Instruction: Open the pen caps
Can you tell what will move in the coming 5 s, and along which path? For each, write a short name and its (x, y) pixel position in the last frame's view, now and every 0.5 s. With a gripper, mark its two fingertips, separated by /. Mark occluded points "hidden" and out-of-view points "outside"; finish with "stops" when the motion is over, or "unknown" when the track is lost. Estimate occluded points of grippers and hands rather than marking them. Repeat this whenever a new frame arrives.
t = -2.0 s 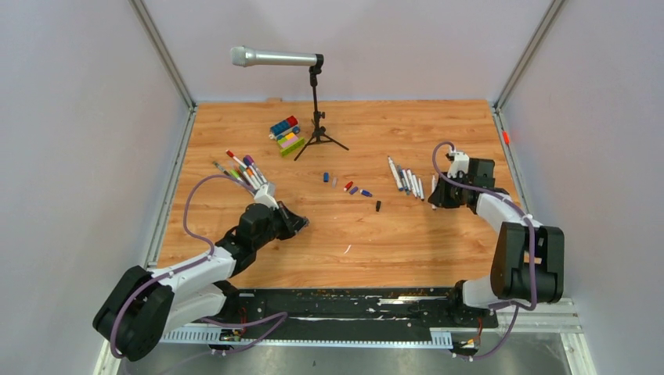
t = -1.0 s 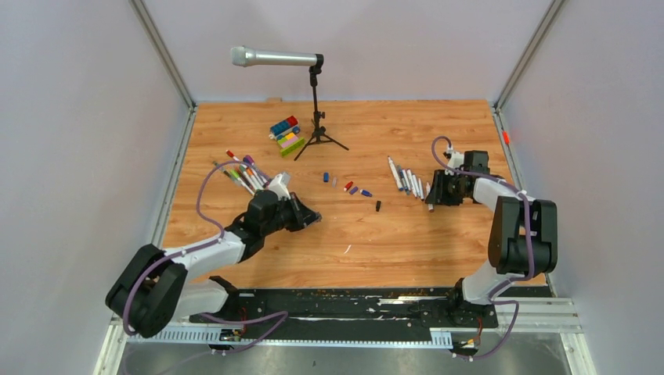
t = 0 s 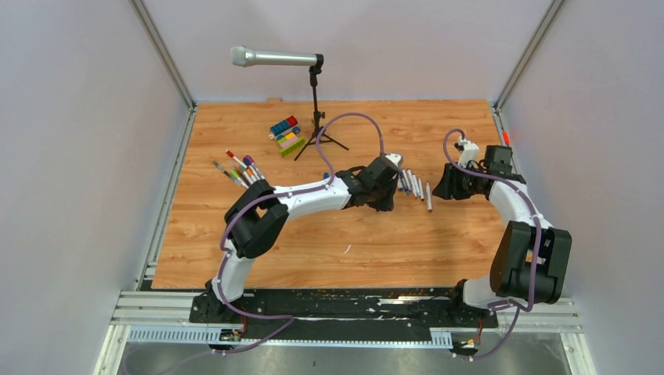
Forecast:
thin dark green pen: (225, 173) (225, 173) (225, 173) (225, 173) (225, 173) (225, 173) (225, 173) (225, 173) (225, 173) (222, 176) (248, 182)
clear pen cap: (236, 182) (236, 182) (236, 182) (236, 182) hidden hidden (236, 182) (236, 182) (236, 182) (232, 187) (254, 197)
robot's left gripper: (392, 207)/(392, 207) (390, 210)/(392, 211) (388, 206)/(395, 209) (341, 177)/(360, 184) (274, 181)/(301, 179) (250, 184)/(275, 174) (221, 177)/(230, 170) (219, 166)/(225, 162) (220, 173)/(225, 169) (221, 173)/(221, 173) (227, 171)/(227, 171)

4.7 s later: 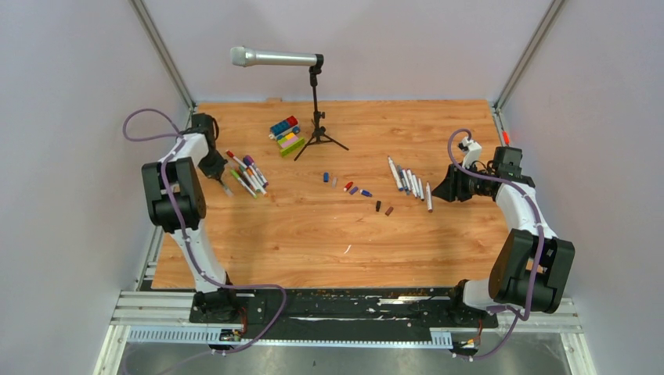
thin dark green pen: (219, 179) (272, 185) (331, 203) (369, 211) (385, 216) (390, 220) (391, 221) (393, 219) (394, 216) (395, 213) (391, 208)
clear pen cap: (228, 191) (276, 203) (329, 223) (365, 232) (379, 238) (385, 242) (386, 243) (388, 240) (389, 238) (390, 235) (388, 229)
robot's left gripper: (218, 178)/(218, 178) (254, 176)/(254, 176) (333, 193)/(333, 193) (373, 204)/(373, 204) (388, 212)/(388, 212) (394, 215)/(394, 215) (391, 217)/(398, 225) (381, 237)/(388, 244) (386, 234)/(392, 238) (392, 236)/(392, 236) (391, 228)/(391, 228)
robot's right gripper: (433, 192)/(440, 190) (429, 190)/(435, 186) (412, 211)/(415, 198) (397, 210)/(399, 199) (390, 203)/(392, 200) (387, 203)/(388, 202) (387, 203)/(388, 203) (390, 201)/(391, 200) (390, 199)/(391, 199) (390, 199)/(392, 198) (385, 203)/(386, 202)

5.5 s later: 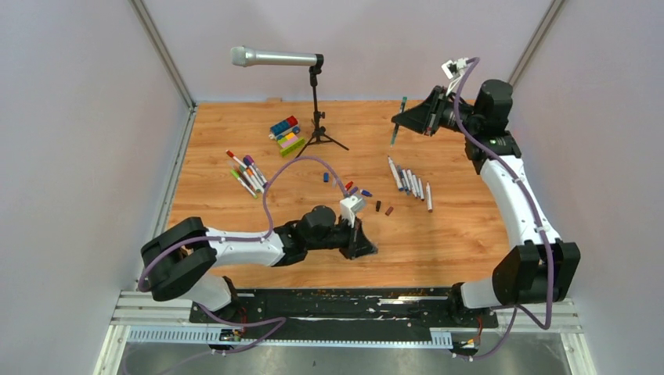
thin dark green pen: (398, 120) (426, 170) (445, 189) (444, 198) (434, 203) stops
clear pen cap: (375, 250) (359, 237) (336, 225) (327, 223) (327, 223) (350, 229) hidden hidden hidden hidden hidden
robot's left gripper: (376, 248)/(376, 248) (361, 239)/(361, 239) (336, 222)/(336, 222) (326, 220)/(326, 220) (327, 221)/(327, 221) (353, 227)/(353, 227) (391, 226)/(391, 226) (401, 222)/(401, 222) (405, 218)/(405, 218) (401, 218)/(403, 219) (399, 217)/(403, 219)
robot's right gripper: (392, 119)/(393, 119) (418, 171)/(420, 170) (444, 187)/(446, 187) (441, 194)/(443, 195) (435, 197)/(440, 198) (434, 194)/(439, 195) stops

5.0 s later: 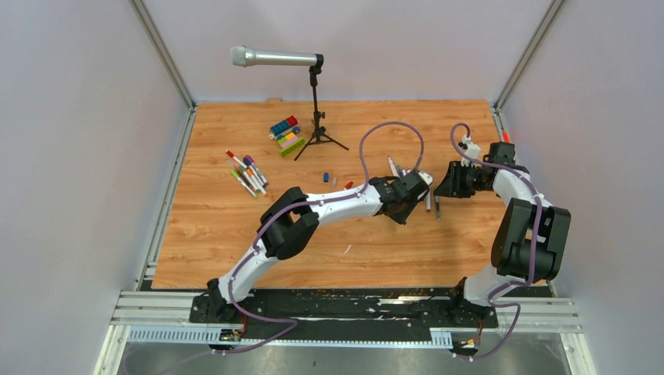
robot's left gripper: (399, 217)/(403, 219) (389, 209)/(397, 214) (304, 189)/(332, 197) (243, 191)/(268, 182) (242, 192)/(260, 181) (244, 193)/(253, 188) (241, 193)/(249, 188) (241, 190)/(245, 188) (240, 193)/(244, 191) (240, 193)/(241, 192) (234, 200)/(234, 200)

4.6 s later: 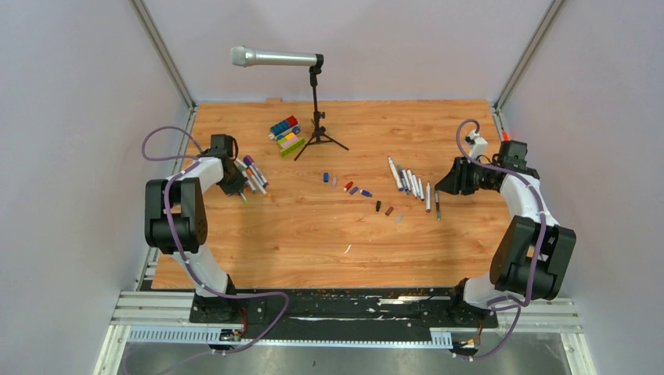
white marker with lime green tip: (236, 186) (246, 191) (289, 190) (356, 187) (379, 192) (389, 194) (392, 196) (393, 202) (391, 213) (390, 219) (384, 218)
lime green cap: hidden (244, 177) (285, 172) (357, 168) (380, 173) (390, 175) (393, 178) (393, 184) (388, 195) (386, 200) (366, 174)
robot's left gripper: (240, 192)/(240, 192) (235, 200)/(235, 200) (290, 195)/(290, 195) (356, 198)/(356, 198) (380, 203)/(380, 203) (389, 205)/(389, 205) (394, 208)/(394, 208) (376, 201)/(391, 213) (382, 186)/(390, 198) (392, 199)/(393, 200) (361, 131)/(361, 131)
robot's right gripper: (436, 186)/(441, 185) (435, 185)/(440, 184) (418, 195)/(421, 191) (398, 210)/(399, 199) (391, 203)/(392, 196) (387, 201)/(388, 196) (387, 198)/(387, 197) (386, 206)/(386, 205) (384, 221)/(383, 220) (384, 221)/(383, 220) (372, 234)/(371, 232)

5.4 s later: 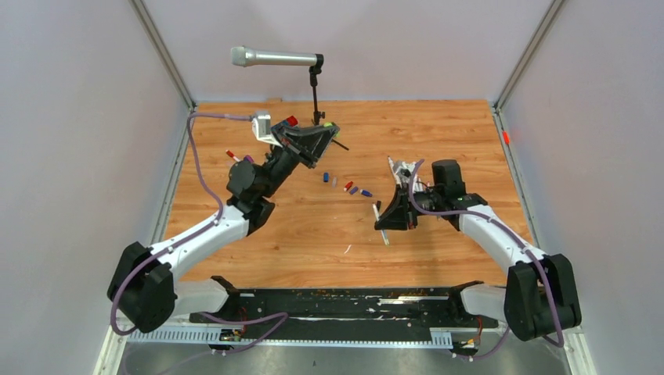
white marker with lime green tip: (381, 224) (413, 204) (441, 200) (449, 200) (446, 202) stops
lime green cap: (329, 126) (321, 179) (320, 196) (329, 206) (346, 212) (363, 219) hidden hidden hidden hidden (410, 223)
robot's left gripper: (337, 125)/(337, 125) (325, 183)/(325, 183) (322, 199)/(322, 199) (321, 203)/(321, 203) (321, 205)/(321, 205) (355, 217)/(355, 217) (391, 223)/(391, 223) (408, 225)/(408, 225) (409, 224)/(412, 226) (402, 221)/(410, 227) (356, 191)/(380, 206)
robot's right gripper: (375, 225)/(375, 224) (410, 198)/(411, 197) (441, 191)/(443, 191) (449, 196)/(451, 197) (445, 200)/(451, 201) (442, 197)/(450, 197) (444, 191)/(451, 190) stops

